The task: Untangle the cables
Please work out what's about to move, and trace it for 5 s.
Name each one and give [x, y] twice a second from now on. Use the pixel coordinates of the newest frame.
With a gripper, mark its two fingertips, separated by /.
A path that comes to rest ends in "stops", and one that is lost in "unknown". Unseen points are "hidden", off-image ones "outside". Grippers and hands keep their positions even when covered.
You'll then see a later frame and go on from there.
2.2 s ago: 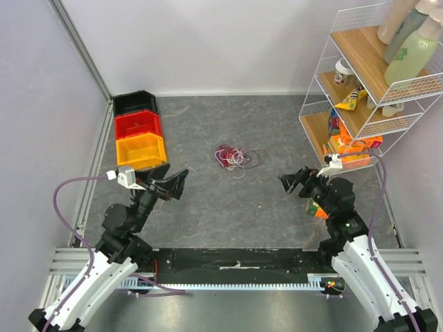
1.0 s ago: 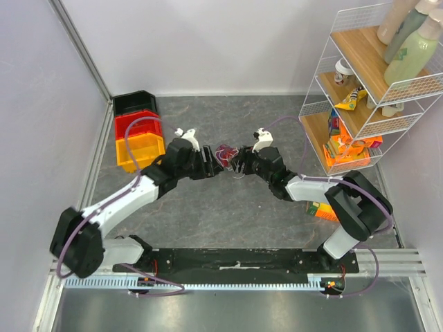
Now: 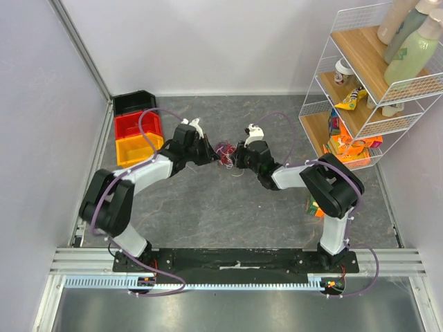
white cable: [232, 162] [238, 164] [240, 167] [239, 172] [237, 175] [236, 176] [233, 173] [199, 162] [187, 167] [196, 181] [211, 195]
white cable: [228, 158] [238, 156] [243, 156] [243, 157] [242, 158] [239, 158] [237, 160] [245, 159] stops
white cable: [226, 155] [235, 153] [241, 153] [241, 154] [240, 155] [238, 156] [235, 156] [242, 156] stops
red cable bundle: [226, 153] [235, 150] [240, 148] [239, 148] [238, 147] [236, 148] [230, 147] [239, 146] [244, 146] stops
thin purple cable: [236, 155] [243, 152] [246, 151] [246, 153] [246, 154] [245, 154] [240, 152] [247, 151] stops
robot's left gripper: [220, 158]/[220, 158] [188, 149]/[188, 149] [197, 157]/[213, 155] [222, 162]/[237, 156] [230, 178]/[244, 172] [239, 173]/[239, 173] [233, 172]/[233, 172] [180, 156]/[180, 156] [153, 151]/[153, 151] [192, 184]/[192, 184] [204, 195]/[208, 196]
robot's right gripper: [232, 155]/[235, 155] [252, 153]/[254, 154] [242, 159]/[248, 159] [236, 160]/[242, 160] [255, 154]/[263, 156] [243, 156]/[255, 156] [237, 152]/[247, 151] [254, 153]/[263, 154] [257, 154]/[268, 156] [252, 153]/[264, 155] [251, 154]/[262, 155]

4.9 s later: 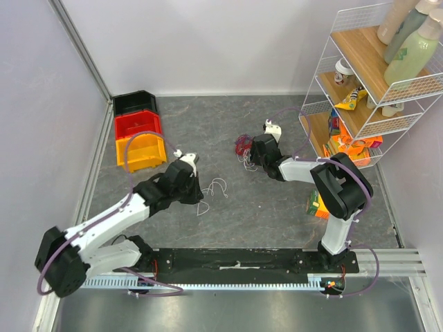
white cable: [211, 194] [210, 199] [208, 197] [174, 157] [153, 148] [153, 151] [150, 154] [149, 154] [147, 154] [145, 154] [143, 154]
robot's left gripper: [202, 196]/[202, 196] [206, 189]/[222, 191] [213, 187]/[214, 187] [161, 145]/[161, 145] [134, 132]/[134, 132] [134, 144]/[134, 144] [128, 158]/[133, 149] [144, 148]/[155, 137] [164, 157]/[175, 144] [164, 150]/[165, 149] [137, 154]/[139, 149]

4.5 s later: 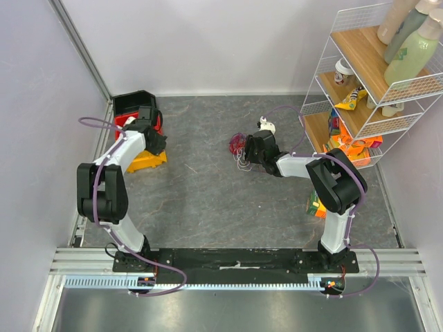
white cable: [243, 160] [240, 160] [238, 160] [232, 162] [226, 165] [225, 165] [214, 165] [159, 166] [104, 166] [95, 161] [182, 145]
white cable: [240, 156] [238, 156] [236, 156] [230, 157] [225, 158] [225, 158] [226, 158] [230, 158] [234, 158] stops
red cable bundle: [237, 145] [235, 144] [232, 144] [227, 146] [222, 147] [222, 147] [223, 147] [228, 147] [233, 147] stops
thin purple cable: [247, 154] [245, 154] [242, 154] [237, 156] [232, 158] [232, 158] [234, 158] [239, 158] [245, 157] stops
robot's left gripper: [162, 150]/[162, 150] [138, 156]/[142, 147] [147, 150]/[156, 137] [217, 168]/[225, 165] [220, 171]/[225, 170] [217, 172]/[222, 170] [211, 169]/[211, 169] [171, 150]/[171, 150] [105, 142]/[105, 142] [99, 145]/[99, 145] [161, 132]/[161, 132]
robot's right gripper: [243, 153]/[254, 154] [243, 153]/[253, 154] [240, 154]/[249, 155] [229, 159]/[233, 159] [228, 159]/[232, 159] [228, 159]/[232, 159] [235, 157]/[240, 157] [244, 150]/[259, 152] [245, 153]/[263, 155] stops

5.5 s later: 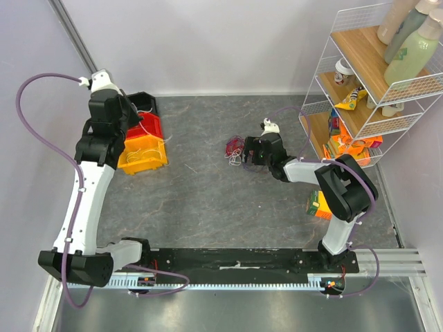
white cable: [152, 131] [148, 130] [140, 124] [151, 125] [159, 130] [153, 147] [155, 152] [155, 147] stops
robot's left gripper: [135, 109]/[135, 109] [123, 94]/[123, 94] [114, 87]/[114, 87] [149, 90]/[149, 90] [143, 98]/[143, 98] [128, 134]/[128, 134] [136, 159]/[136, 159] [131, 142]/[131, 142] [131, 146]/[138, 139] [170, 147]/[180, 144] [169, 152]/[176, 149]

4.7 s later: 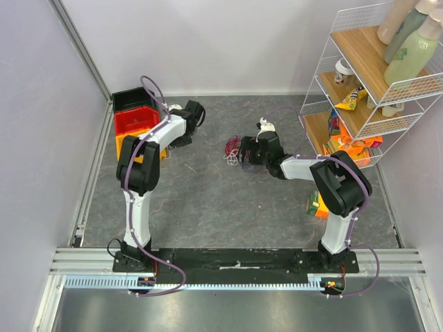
white cable: [154, 148] [154, 148] [155, 148] [148, 145] [144, 146] [142, 148] stops
thin purple cable: [246, 157] [246, 157] [246, 157] [246, 157] [246, 157] [243, 159] [237, 162] [235, 163] [235, 163] [235, 163] [239, 161]
robot's left gripper: [170, 149]/[179, 146] [167, 153]/[174, 150] [168, 149]/[168, 149] [166, 144]/[166, 144] [138, 140]/[138, 140] [140, 140]/[145, 133] [208, 168]/[218, 164] [222, 158]/[232, 157] [220, 156]/[228, 156] [227, 160]/[228, 160] [224, 163]/[224, 163]
robot's right gripper: [238, 155]/[255, 155] [238, 155]/[255, 155] [238, 154]/[255, 155] [238, 155]/[255, 155] [237, 154]/[255, 155] [237, 155]/[254, 155] [236, 158]/[236, 158] [235, 158]/[235, 158] [235, 158]/[235, 158] [235, 158]/[235, 158] [239, 157]/[239, 157]

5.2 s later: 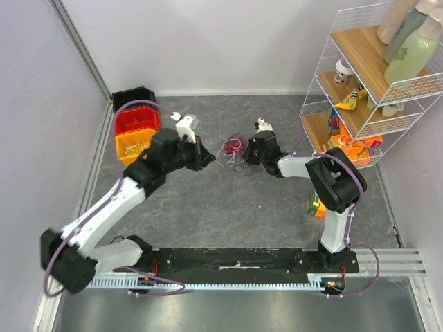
white cable: [230, 154] [235, 154] [235, 154] [232, 154] [204, 150] [164, 142] [128, 134] [157, 156] [209, 177] [197, 185] [193, 191]
red cable bundle: [235, 145] [241, 144] [240, 145] [238, 145] [223, 144] [230, 151] [228, 156] stops
thin purple cable: [241, 160] [244, 160] [245, 161] [243, 160] [229, 157] [237, 157] stops
robot's left gripper: [215, 157]/[215, 157] [177, 143]/[184, 145] [217, 159]/[232, 159] [225, 156]/[225, 156] [188, 157]/[188, 157] [145, 144]/[145, 144] [89, 128]/[89, 128] [168, 129]/[168, 129] [186, 174]/[186, 174] [186, 182]/[186, 183] [187, 187]/[207, 187]
robot's right gripper: [244, 155]/[244, 155] [248, 156]/[248, 156] [246, 157]/[247, 158] [245, 157]/[246, 157] [233, 149]/[233, 149] [247, 153]/[261, 155] [250, 152]/[258, 153] stops

